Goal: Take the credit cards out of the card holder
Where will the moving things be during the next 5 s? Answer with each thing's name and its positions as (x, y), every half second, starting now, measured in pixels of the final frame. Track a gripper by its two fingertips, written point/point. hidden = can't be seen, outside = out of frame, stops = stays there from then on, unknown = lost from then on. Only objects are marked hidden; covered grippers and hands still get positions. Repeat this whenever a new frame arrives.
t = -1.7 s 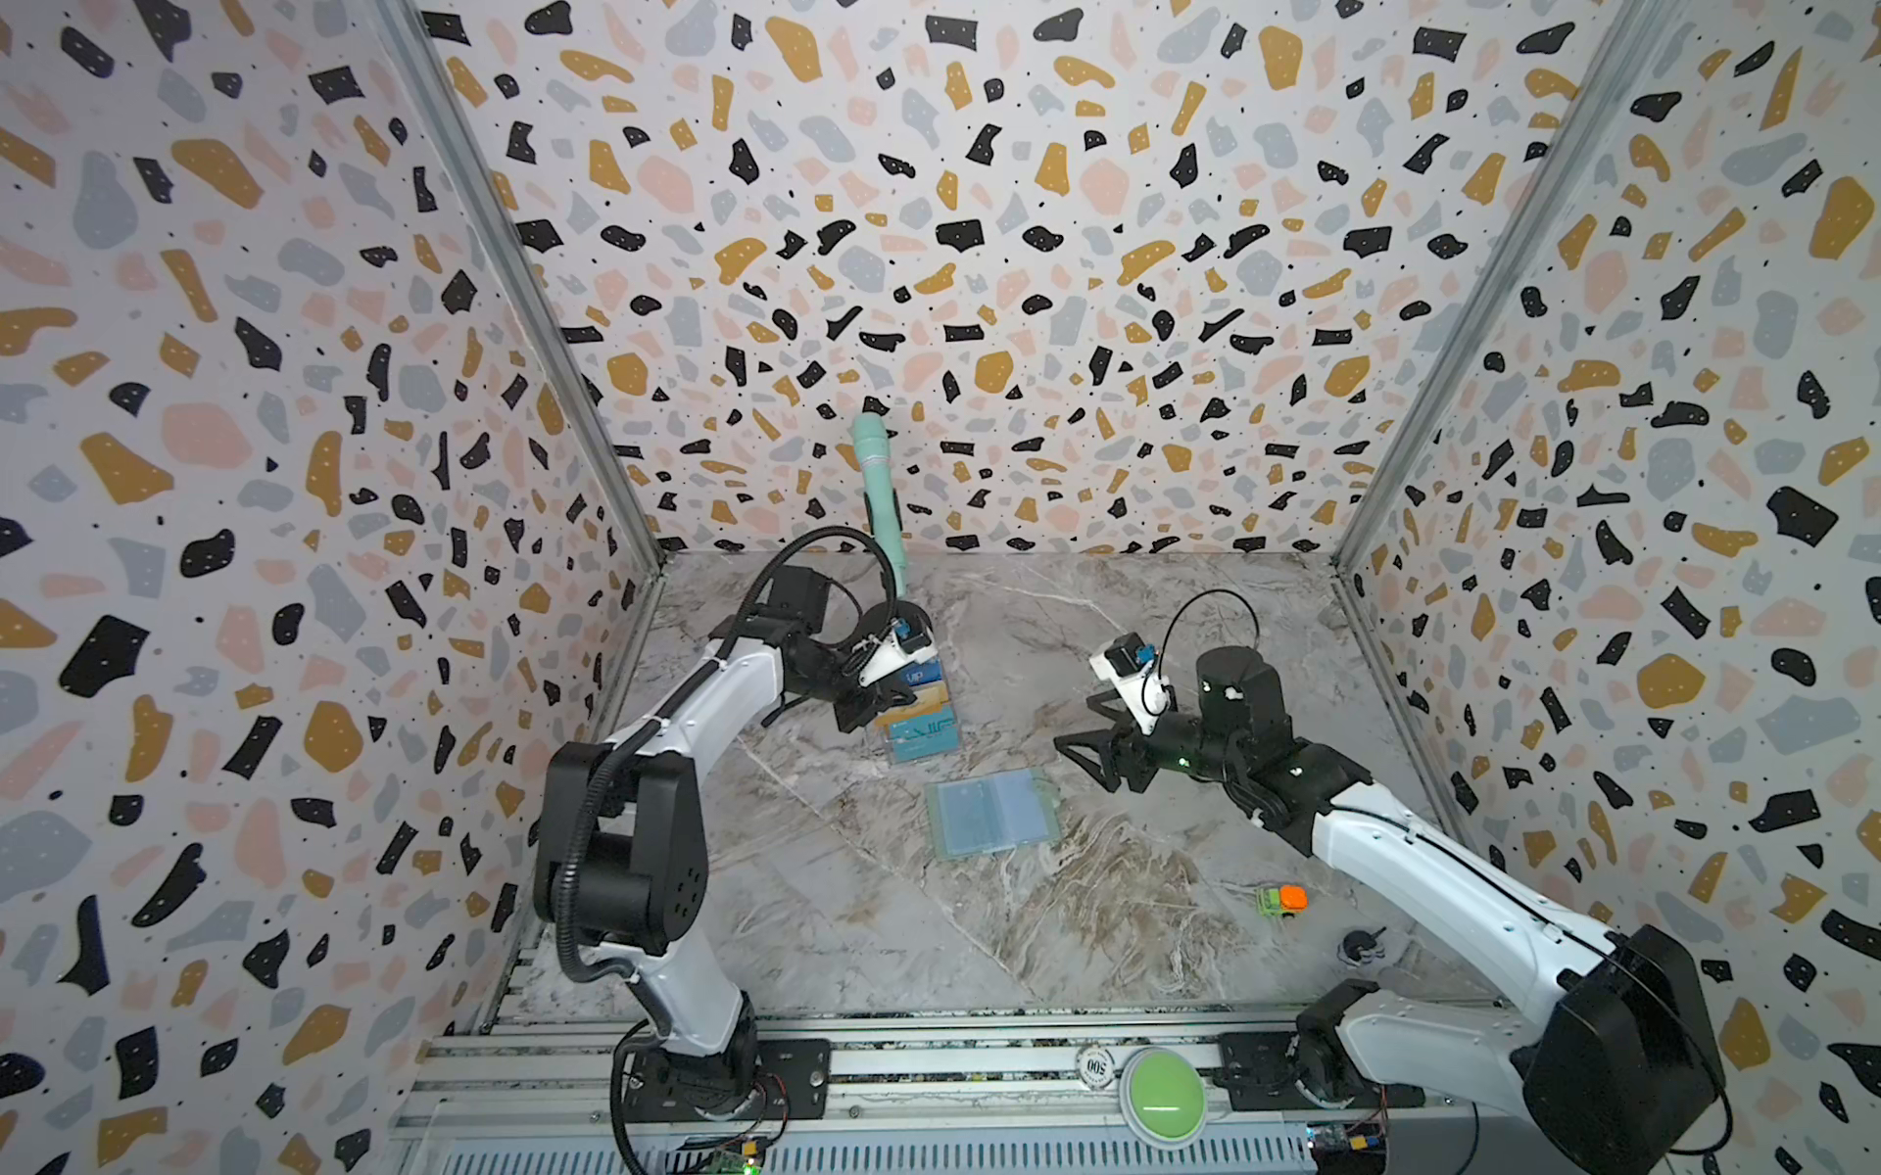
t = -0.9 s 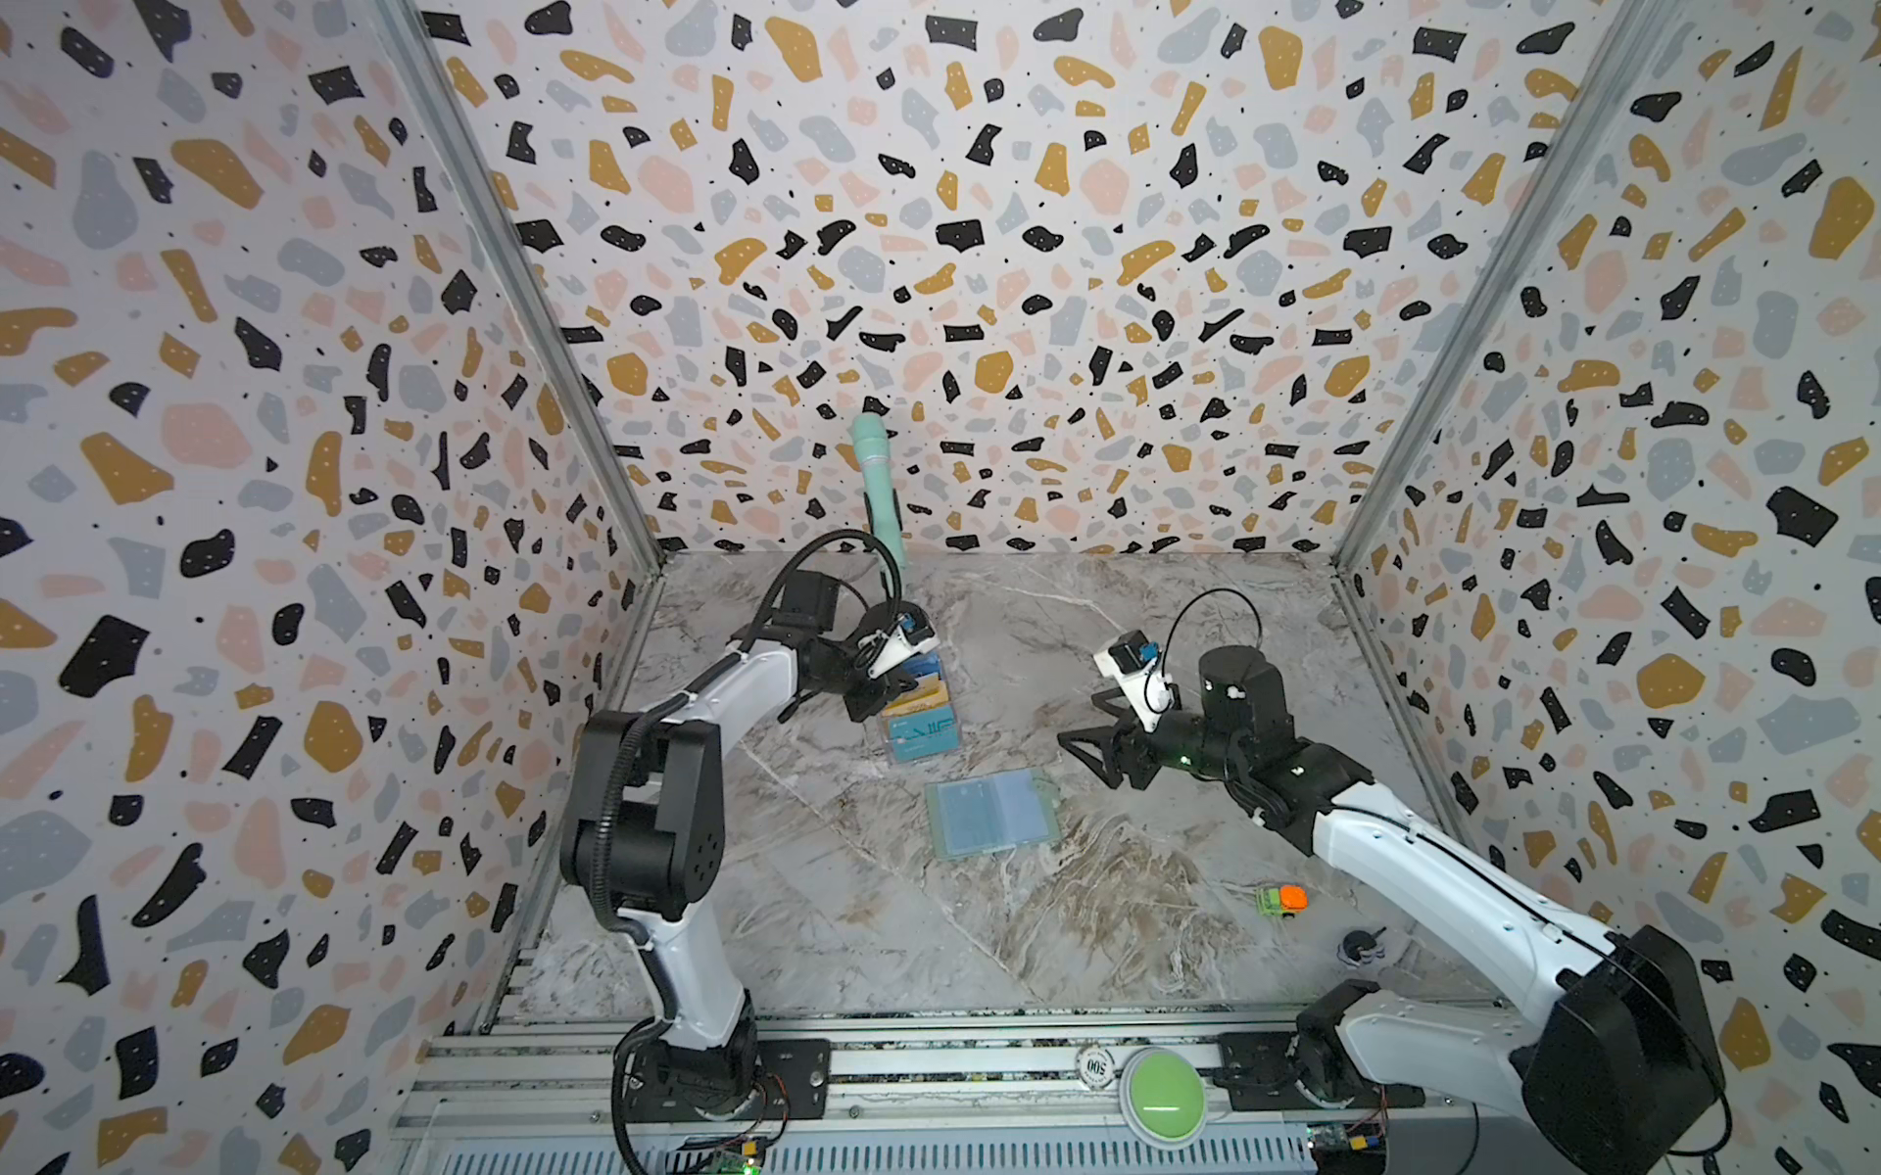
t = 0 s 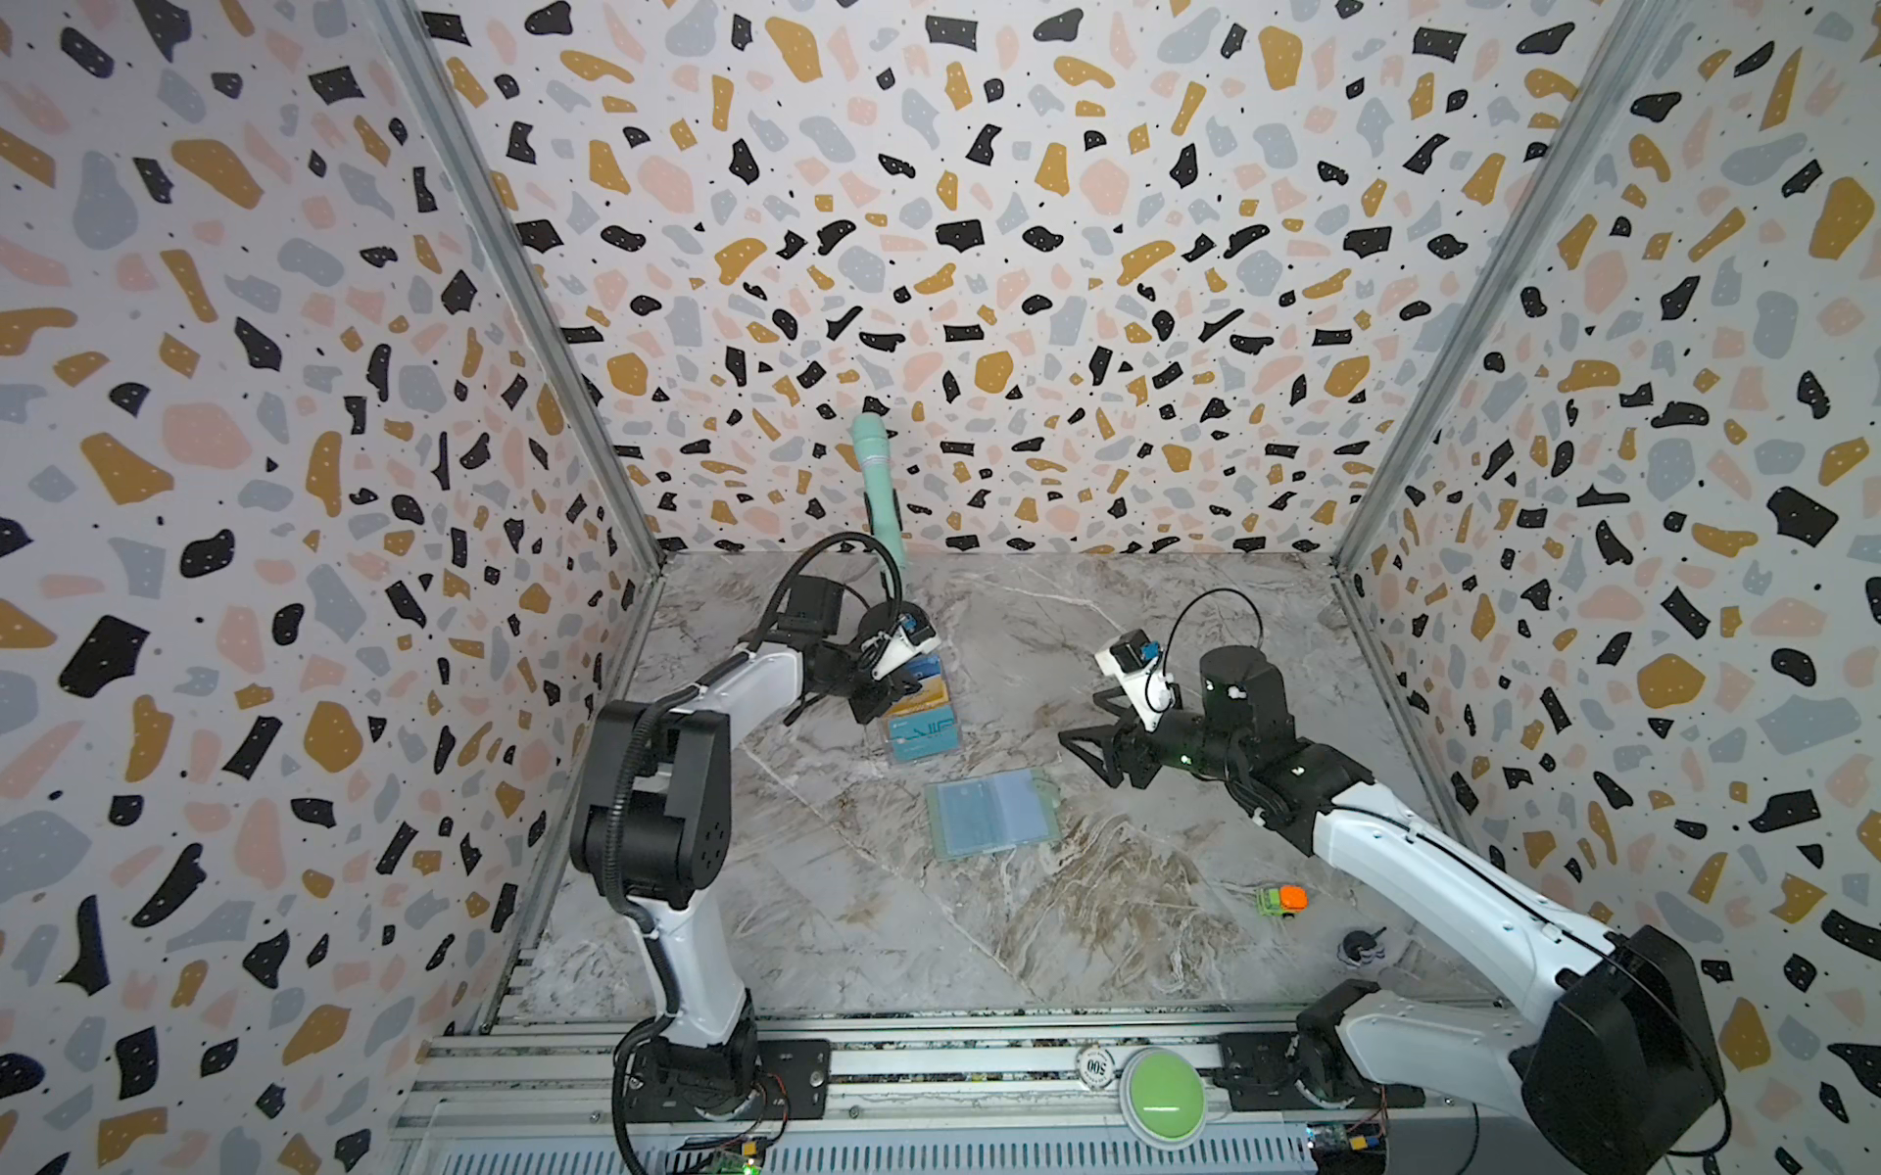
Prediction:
robot's left gripper: (917, 687)/(918, 687) (919, 692)/(921, 695) (915, 692)/(919, 700) (912, 689)/(920, 702) (906, 673)/(917, 692) (893, 669)/(907, 688) (870, 677)/(893, 691) (909, 743)/(926, 752) (936, 781)/(940, 783) (940, 790)/(941, 790) (940, 800)/(940, 800)
robot's right gripper: (1061, 736)/(1094, 702) (1061, 736)/(1094, 702) (1061, 736)/(1094, 702) (1061, 736)/(1094, 702) (1062, 735)/(1095, 701) (1062, 734)/(1096, 702) (1056, 742)/(1091, 710) (1027, 766)/(1061, 734) (980, 797)/(1012, 766) (971, 808)/(1003, 778) (954, 819)/(985, 789)

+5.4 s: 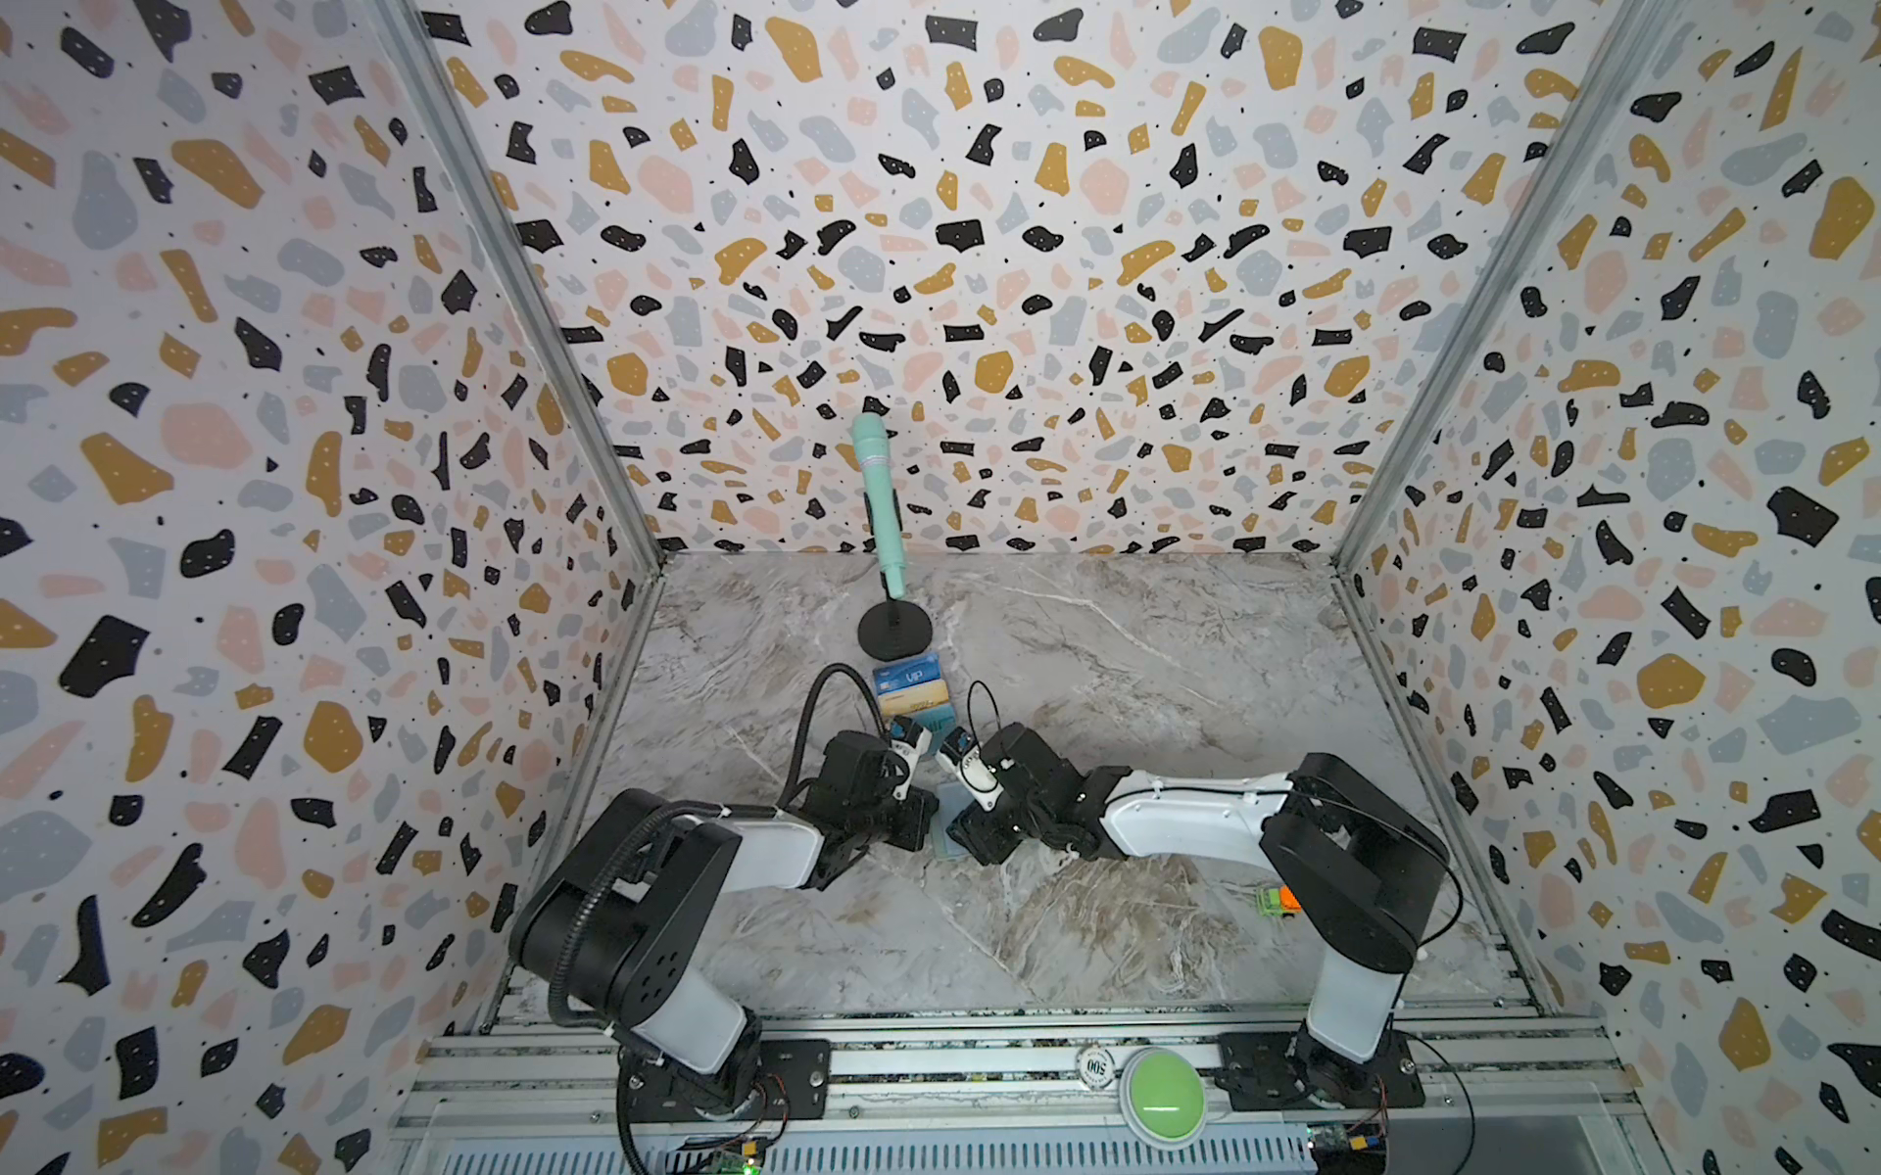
robot's right gripper: (947, 830)/(976, 803) (938, 832)/(970, 803) (943, 825)/(972, 801) (946, 821)/(967, 804) (948, 821)/(981, 795) (954, 817)/(981, 796) (954, 817)/(984, 795) (948, 826)/(984, 802) (954, 816)/(984, 798) (966, 802)/(990, 790) (989, 790)/(1013, 779)

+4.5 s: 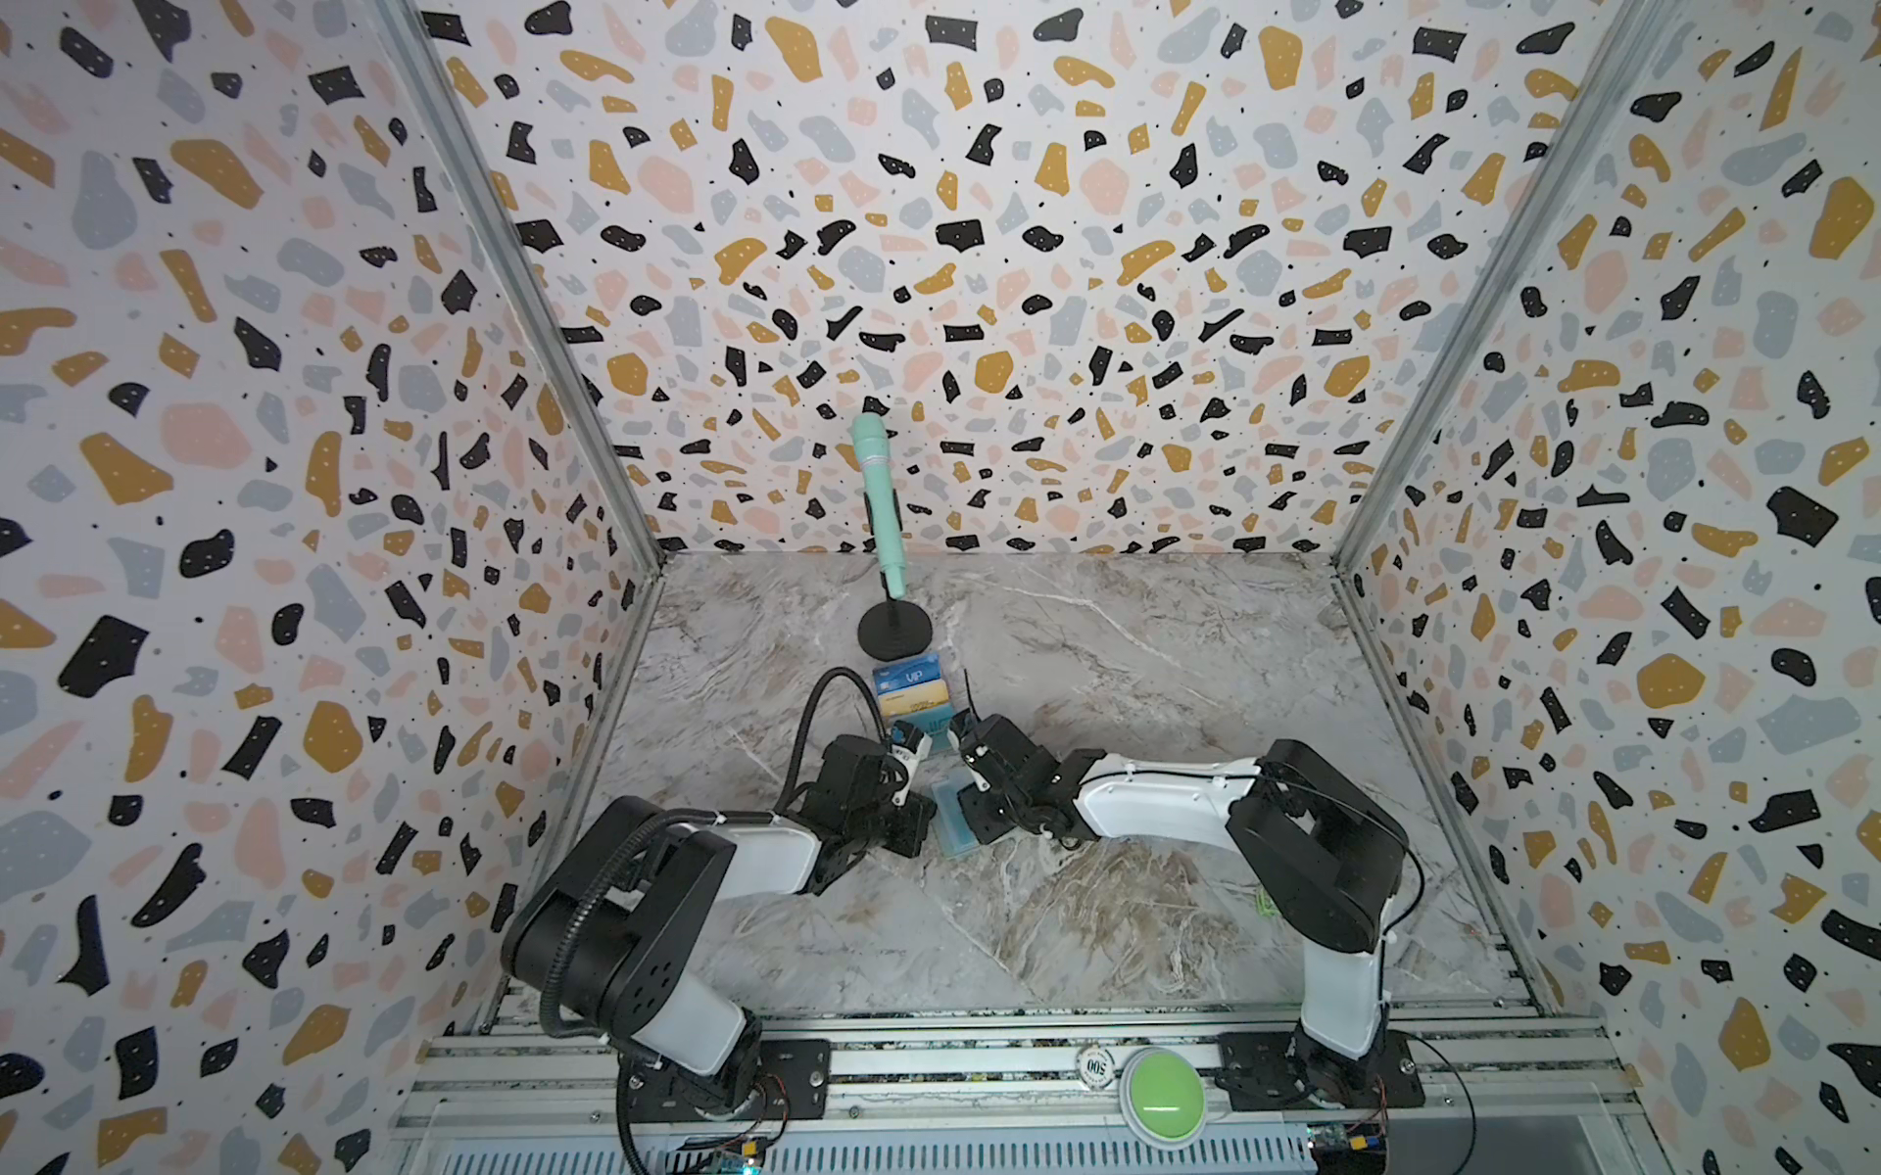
robot's right gripper: (965, 803)/(989, 791) (988, 790)/(1012, 779) (1009, 780)/(1033, 770) (1041, 781)/(1064, 772) (1006, 780)/(1022, 772) (984, 795)/(997, 790) (986, 804)/(1000, 802) (979, 805)/(992, 804) stops

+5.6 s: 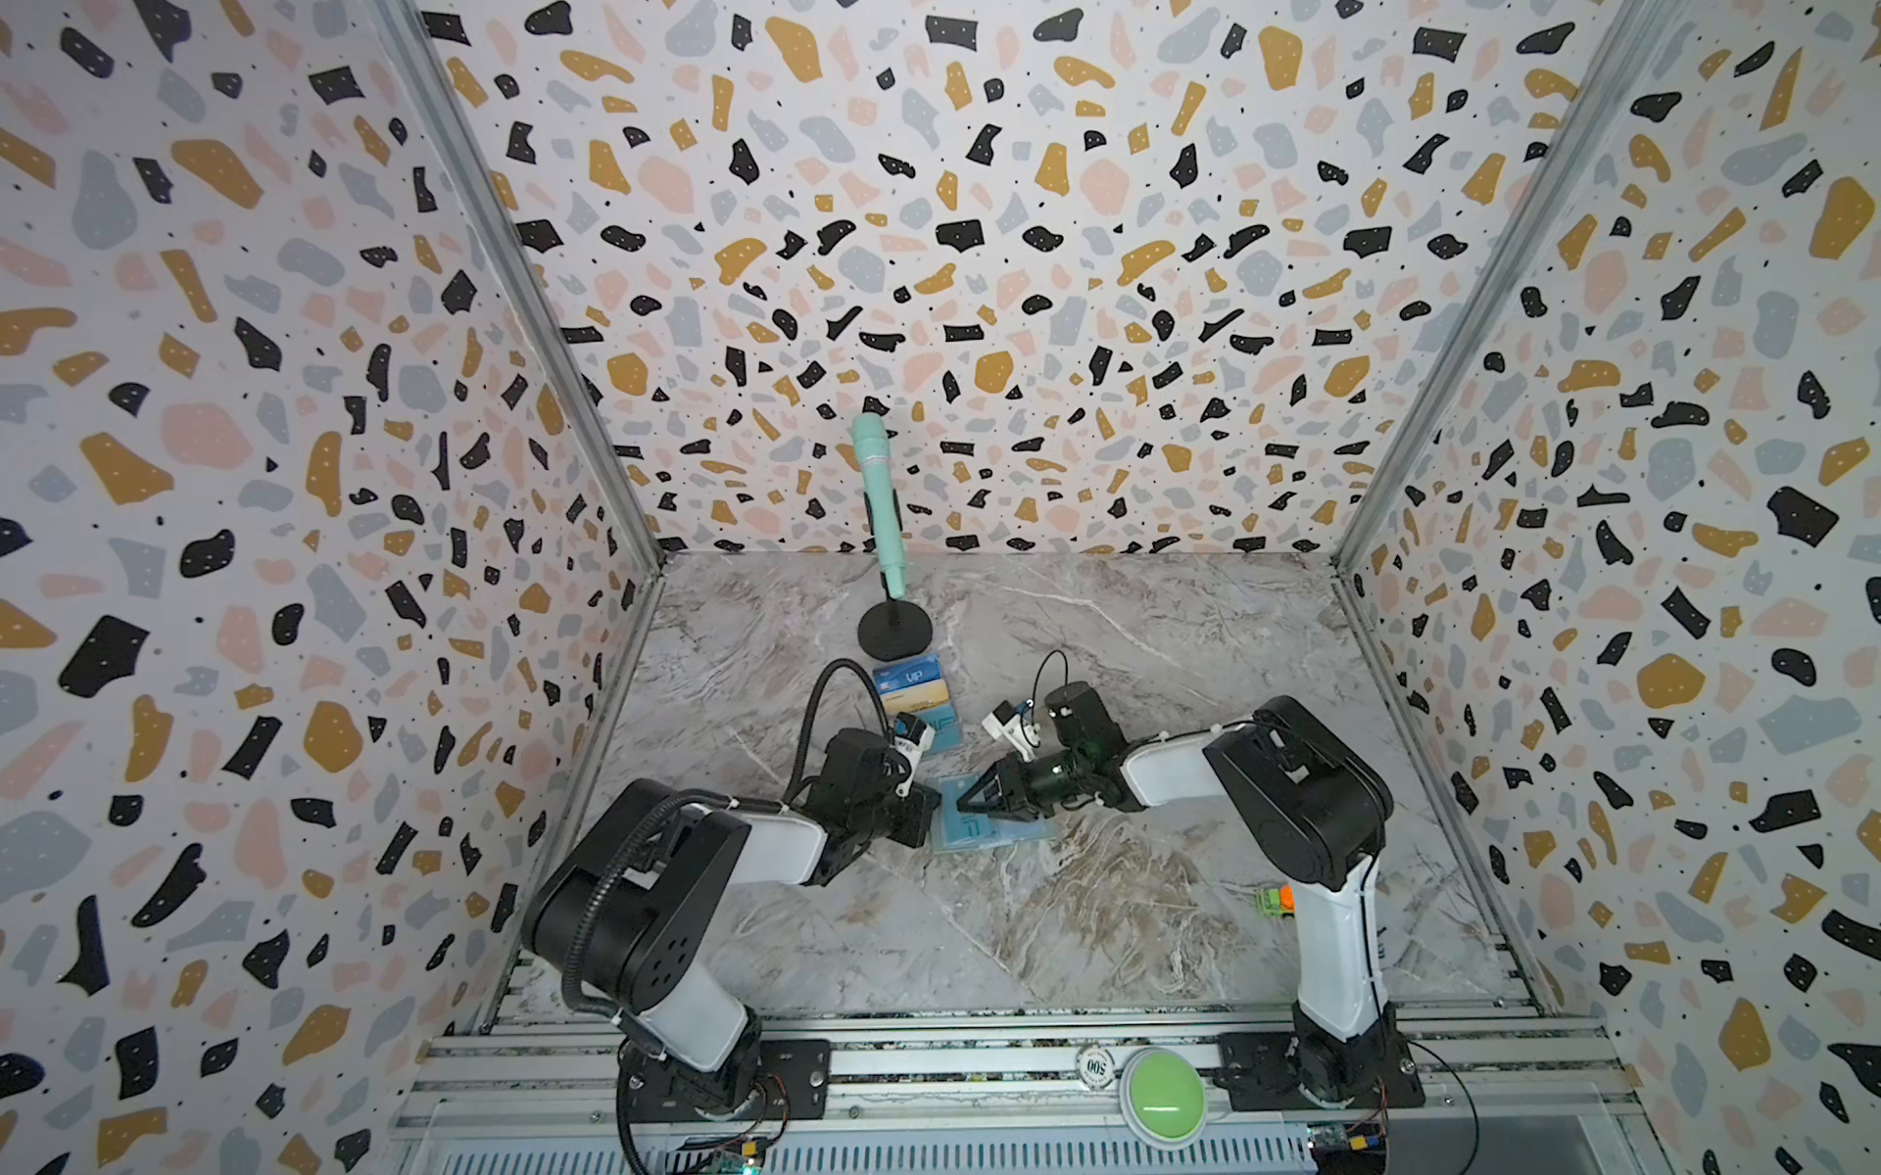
teal VIP card: (967, 811) (967, 811) (972, 808) (980, 803) (990, 801) (997, 799) (1010, 790) (1023, 776) (1030, 781) (1019, 810) (1010, 820)
robot's left gripper: (939, 800)/(940, 801) (939, 800)/(940, 800) (939, 799)/(940, 800) (939, 799)/(940, 799) (939, 799)/(940, 799) (939, 799)/(940, 799) (938, 800)/(938, 800) (933, 795)/(940, 798) (956, 761)/(974, 776) (980, 759)/(995, 784) (991, 787)/(997, 803)
robot's right gripper: (959, 803)/(969, 808) (961, 804)/(969, 809) (973, 803)/(980, 809) (984, 795)/(989, 800) (996, 796)/(998, 798) (1006, 793)/(1007, 794) (1022, 788)/(1022, 788) (1032, 775)/(1033, 775) (1045, 777)/(1045, 777) (1023, 815)/(1023, 815) (1018, 825)/(1018, 824)

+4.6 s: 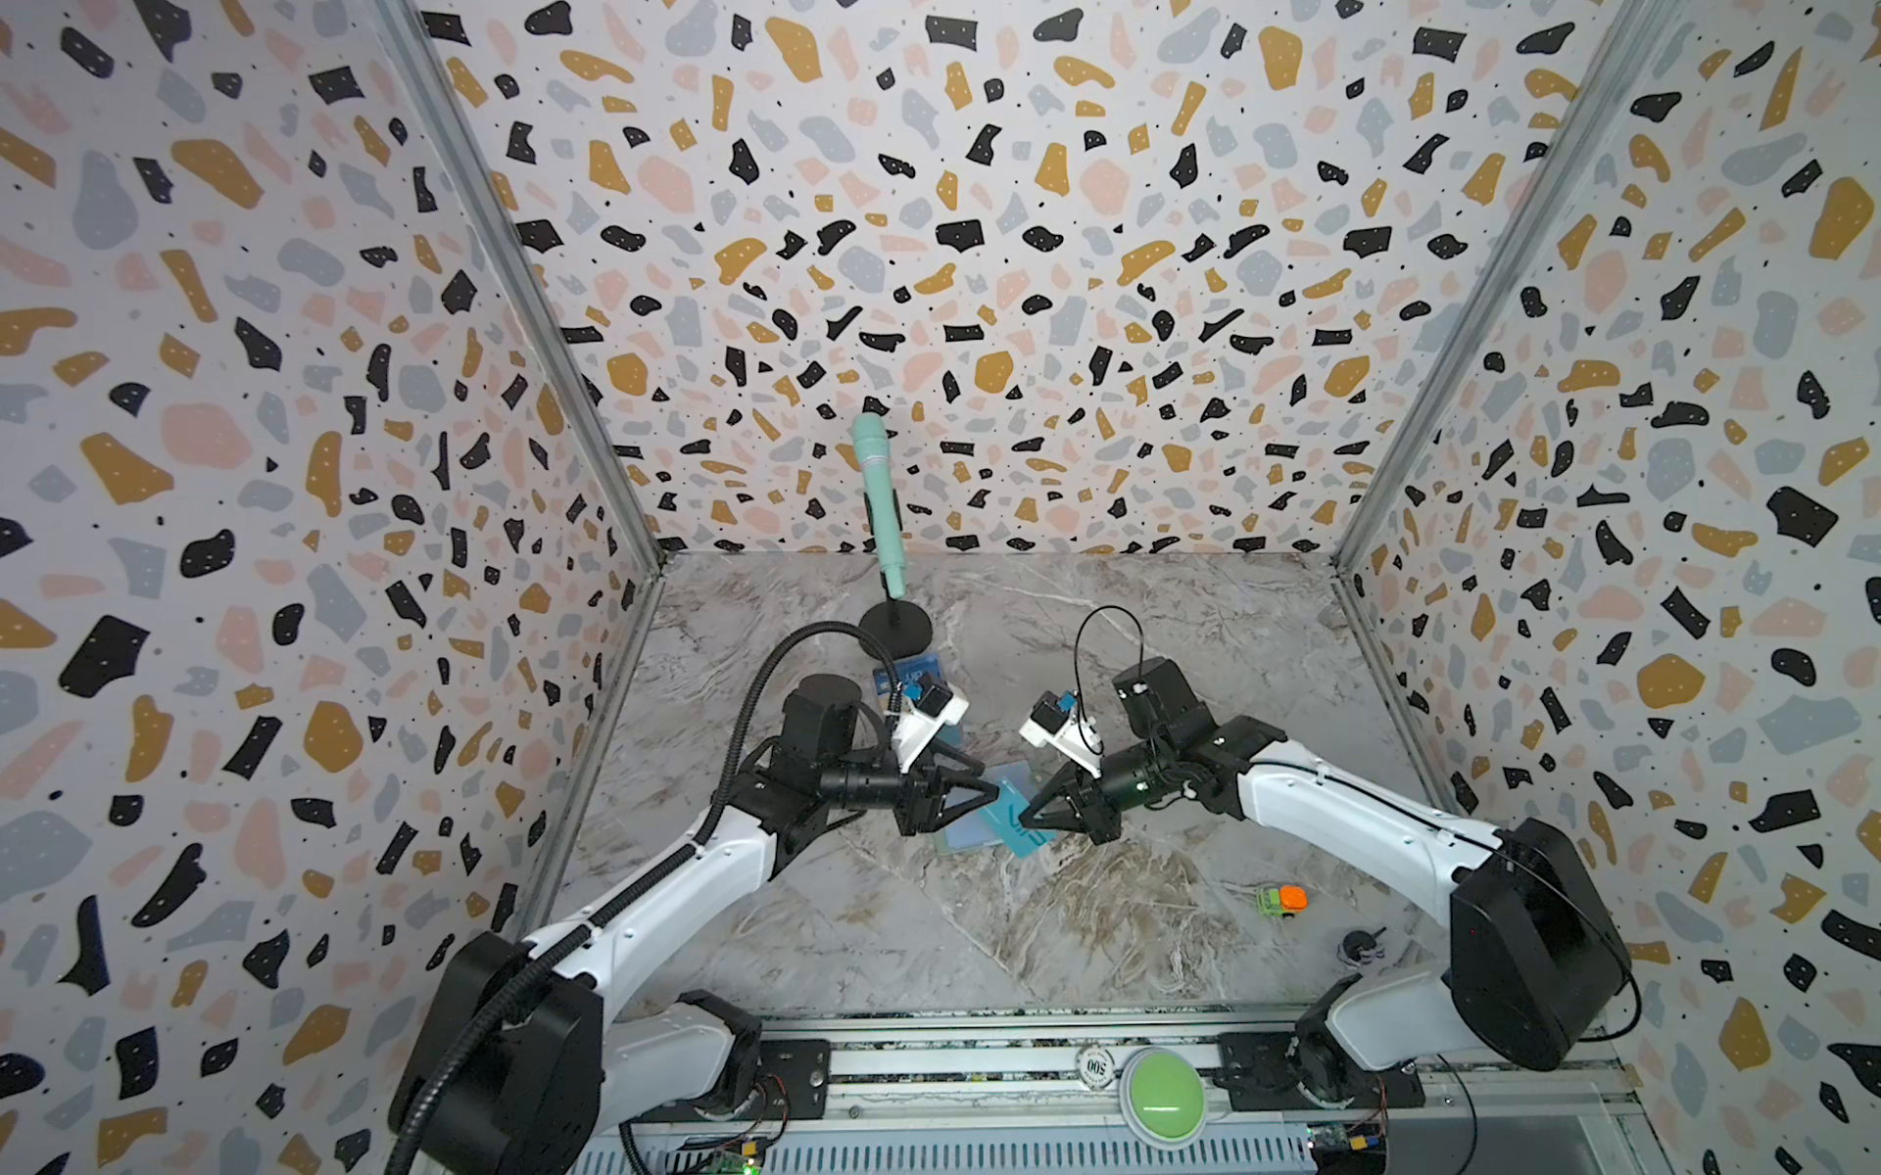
teal VIP card: (1014, 820) (1008, 820) (1002, 820) (1010, 757) (993, 721) (985, 709) (982, 705) (982, 705) (992, 738) (993, 776) (986, 792)
robot's left gripper: (983, 769)/(996, 792) (993, 791)/(997, 803) (996, 805)/(996, 806) (998, 748)/(998, 748) (977, 712)/(978, 712) (967, 700)/(968, 700) (964, 697)/(965, 698) (961, 697)/(961, 698) (951, 690)/(976, 714) (966, 729)/(985, 770) (967, 764)/(975, 788)
robot's right gripper: (1021, 818)/(1021, 818) (1015, 823)/(1015, 822) (1012, 820)/(1012, 812) (1043, 799)/(1050, 771) (1045, 744)/(1050, 724) (1030, 730)/(1029, 718) (1012, 729)/(1012, 722) (1010, 724)/(1010, 724) (1019, 755)/(1019, 755) (1027, 788)/(1027, 788) (1014, 799)/(1014, 799)

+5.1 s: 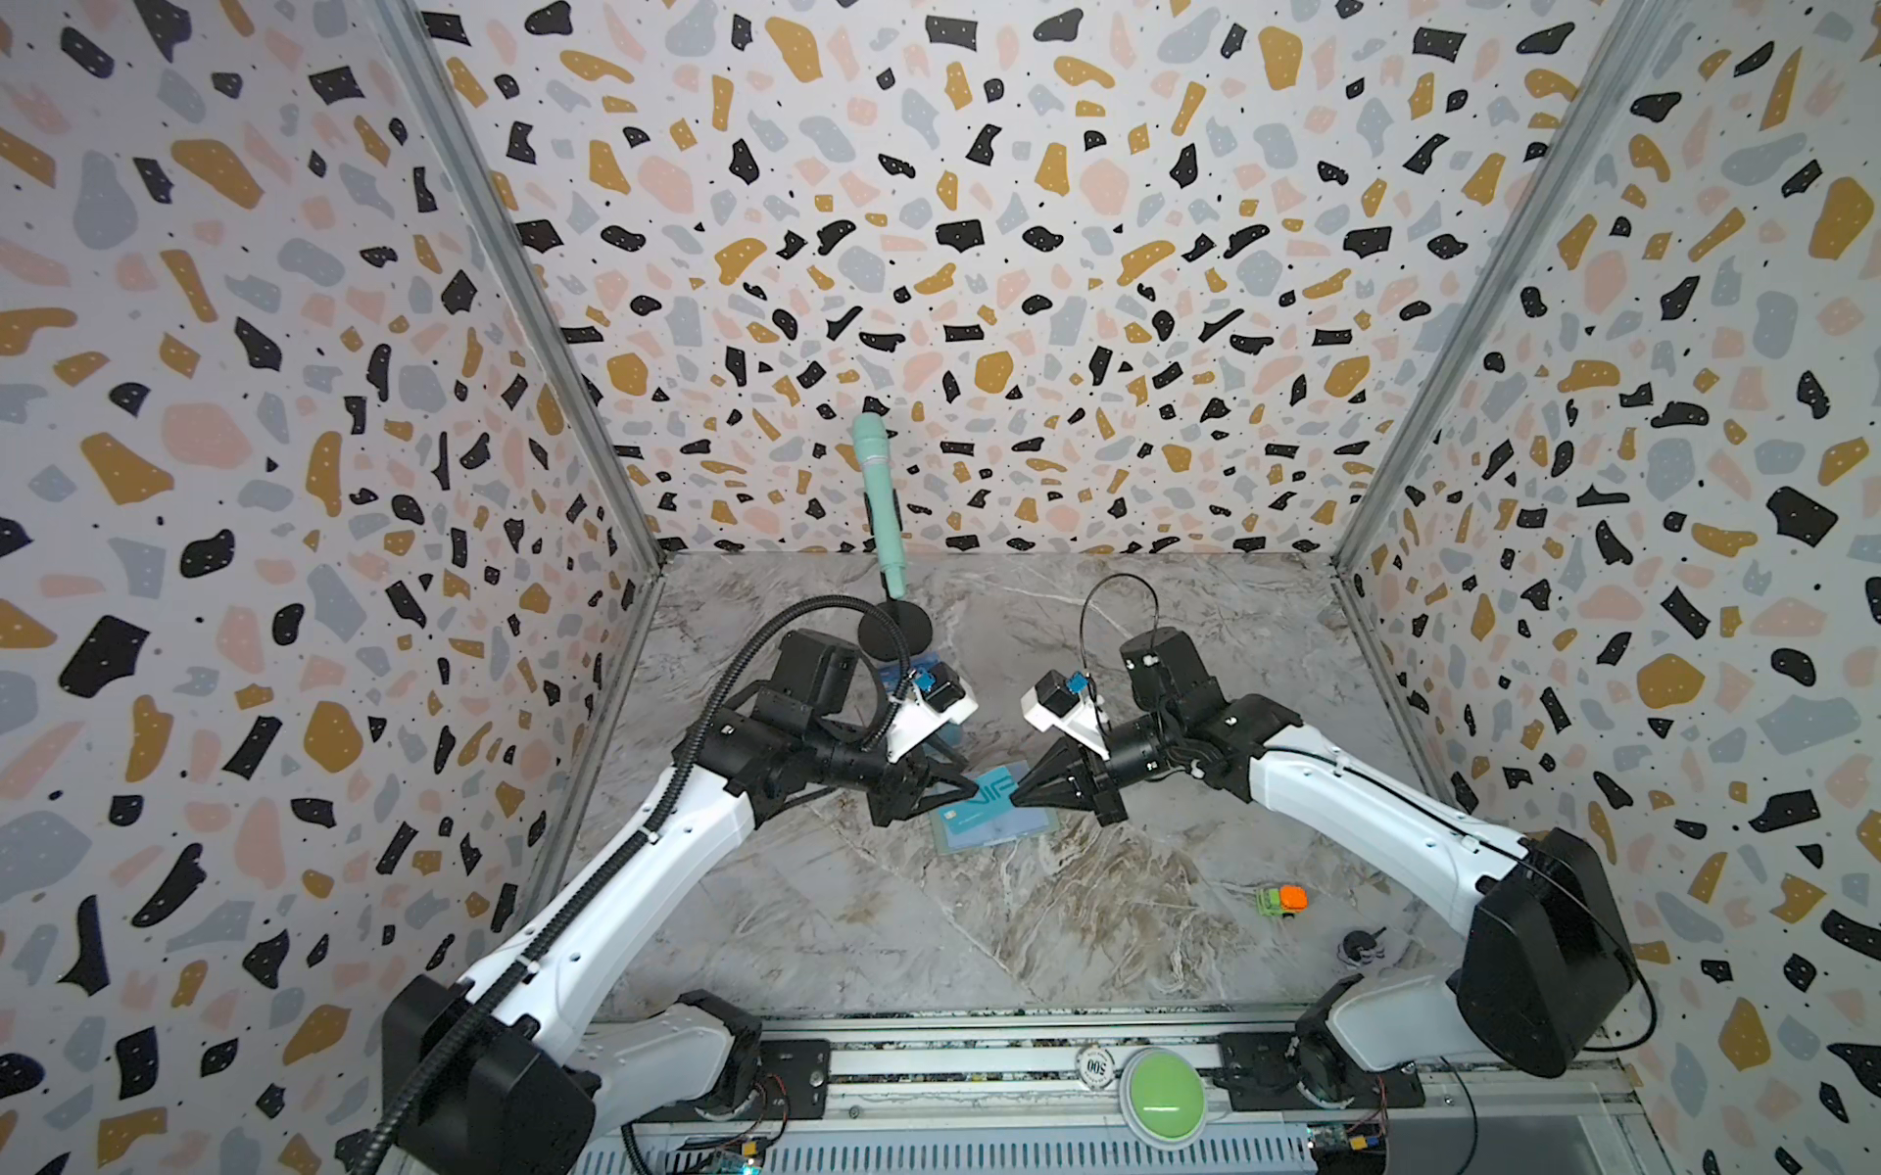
teal VIP card: (985, 793) (979, 790) (965, 778) (941, 738) (928, 720) stops
robot's left gripper: (966, 767)/(974, 790) (968, 791)/(969, 796) (951, 777)/(951, 777) (926, 732)/(926, 732) (923, 711)/(923, 712) (921, 709)/(921, 710) (921, 712)/(921, 713) (920, 721)/(921, 722) (921, 725)/(924, 732) (921, 717)/(927, 730) (916, 684)/(927, 704)
robot's right gripper: (1012, 799)/(1012, 799) (1010, 795)/(1010, 795) (1012, 797)/(1014, 761) (1033, 769)/(1058, 729) (1041, 759)/(1072, 722) (1044, 774)/(1076, 738) stops

